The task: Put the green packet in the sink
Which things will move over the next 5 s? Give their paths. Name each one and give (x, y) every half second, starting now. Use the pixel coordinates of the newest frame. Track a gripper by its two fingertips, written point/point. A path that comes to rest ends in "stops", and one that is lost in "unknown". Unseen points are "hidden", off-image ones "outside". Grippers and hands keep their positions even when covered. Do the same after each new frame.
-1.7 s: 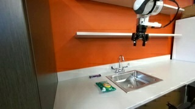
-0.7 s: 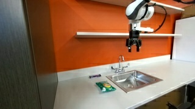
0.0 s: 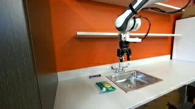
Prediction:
gripper: (128, 61)/(122, 62) (123, 68)/(117, 70) (117, 74)/(111, 76) (114, 77)/(108, 79) (110, 80)/(104, 83) (110, 82)/(103, 84) (110, 82)/(103, 85) (110, 83)/(104, 85) (110, 84)/(104, 86) (109, 83)/(105, 85) (108, 83)/(106, 83)

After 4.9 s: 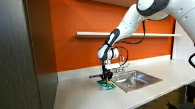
green snack packet: (106, 85) (105, 83) (105, 80) (110, 74) (115, 70) (123, 70) (129, 73) (131, 78) (132, 82) (132, 85) (132, 85)
gripper: (109, 83)/(106, 84) (107, 81)/(106, 81) (105, 78)/(105, 78) (107, 72)/(107, 72) (115, 68)/(115, 68) (124, 68)/(124, 68) (130, 71)/(130, 72) (131, 77)/(131, 77) (132, 82)/(132, 82) (133, 84)/(133, 84) (134, 83)/(131, 84)

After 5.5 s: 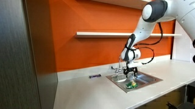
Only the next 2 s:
gripper: (134, 76)/(127, 78) (136, 73)/(129, 74) (137, 72)/(129, 73) (140, 72)/(132, 74) (142, 71)/(134, 74)

